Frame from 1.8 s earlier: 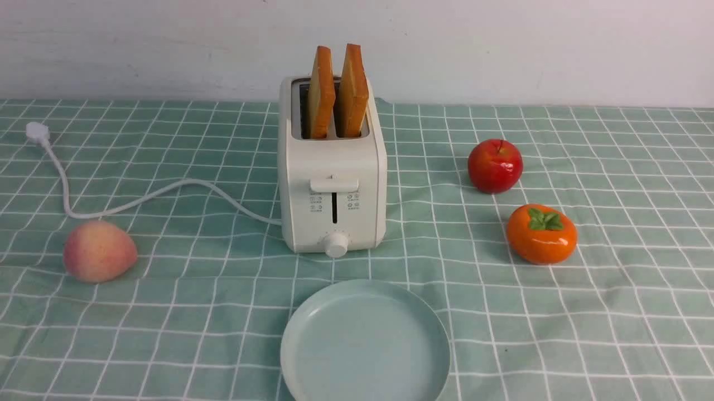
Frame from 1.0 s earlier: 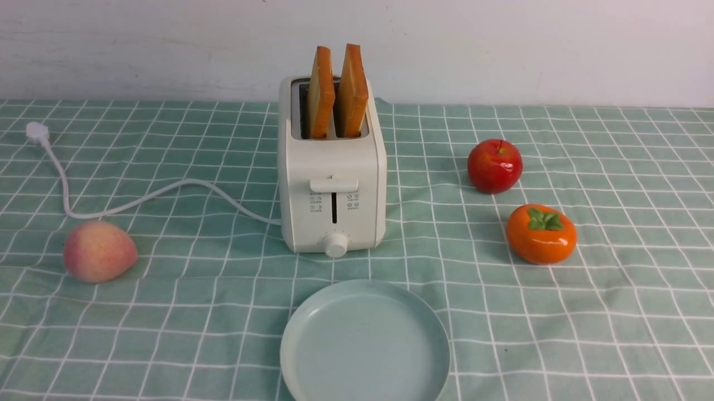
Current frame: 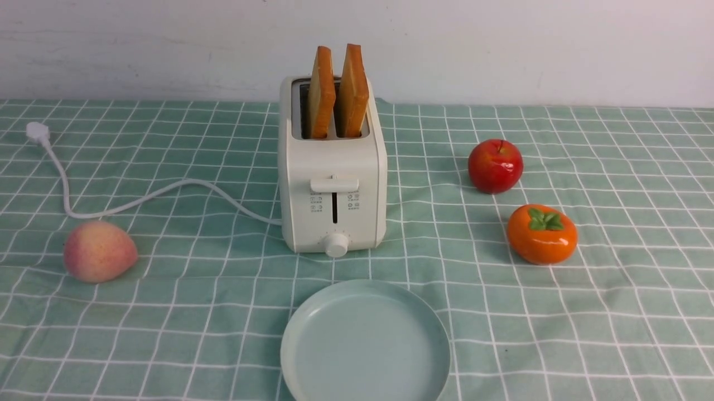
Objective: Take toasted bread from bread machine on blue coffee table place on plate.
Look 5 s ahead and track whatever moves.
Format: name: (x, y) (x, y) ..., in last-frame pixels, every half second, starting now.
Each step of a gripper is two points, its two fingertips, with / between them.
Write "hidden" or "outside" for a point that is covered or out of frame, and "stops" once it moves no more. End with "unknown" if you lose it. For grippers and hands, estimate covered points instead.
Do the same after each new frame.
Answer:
toast slice: (353, 95) (353, 95) (353, 95) (353, 95) (353, 95) (353, 95) (353, 95) (355, 95) (415, 47) (426, 115) (347, 320)
robot's left gripper: outside outside outside/(1, 383) outside outside (101, 264)/(129, 249) (107, 336)/(137, 323) (106, 339)/(137, 326) (109, 333)/(139, 320) (118, 310)/(147, 296) (122, 307)/(150, 294)
robot's right gripper: outside outside outside outside outside (497, 140)/(517, 145) (355, 66)/(389, 72) (356, 94)/(379, 101) (384, 34)/(392, 38) (527, 78)/(535, 80) (373, 288)/(380, 289)

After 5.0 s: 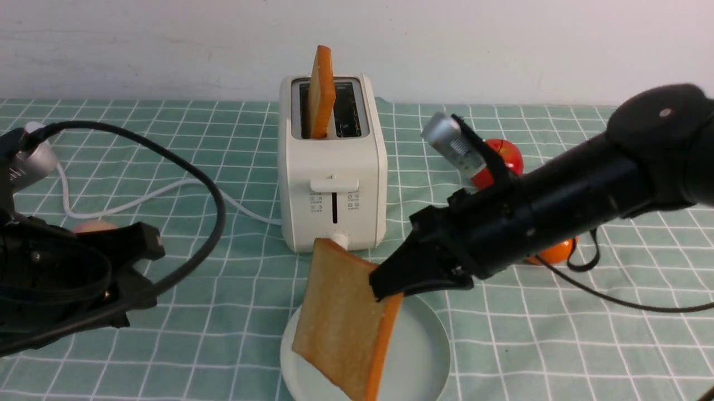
toast slice: (347, 320) (361, 340) (367, 349) (367, 349) (367, 349) (367, 349) (367, 349) (367, 349) (377, 348) (387, 348) (387, 348)
toast slice: (321, 96) (321, 96) (321, 96) (321, 96) (320, 96) (319, 96) (245, 65) (343, 269) (364, 334) (357, 346) (357, 346)
light blue plate: (366, 345) (366, 345) (366, 345) (366, 345) (366, 345) (366, 345) (366, 345) (366, 345) (376, 344) (386, 343) (386, 343)
robot's left gripper: (122, 307)/(150, 294) (118, 310)/(158, 295) (204, 156)/(239, 144) (263, 71)/(301, 62) (315, 85)/(347, 77) (320, 95)/(333, 93) outside (332, 277)/(342, 276) (323, 316)/(370, 312) (146, 222)/(209, 224) outside
robot's right gripper: (373, 288)/(380, 289) (375, 284)/(411, 294) (467, 279)/(495, 276) (497, 279)/(519, 274) (504, 286)/(528, 278) (504, 285)/(527, 278) (505, 288)/(526, 276) (500, 277)/(521, 265) (493, 269)/(512, 257) (495, 190)/(496, 190) (590, 263)/(590, 263)

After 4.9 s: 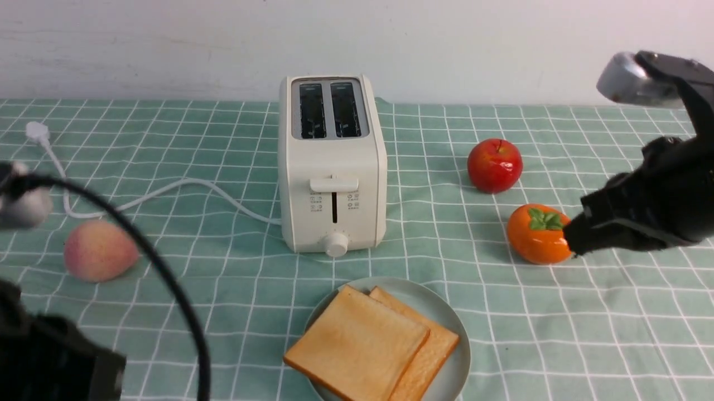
robot's left gripper: (110, 371)/(110, 371) outside outside outside outside outside outside stops
robot's right gripper: (571, 240)/(571, 240) (697, 329)/(697, 329) outside outside outside outside outside outside outside outside outside

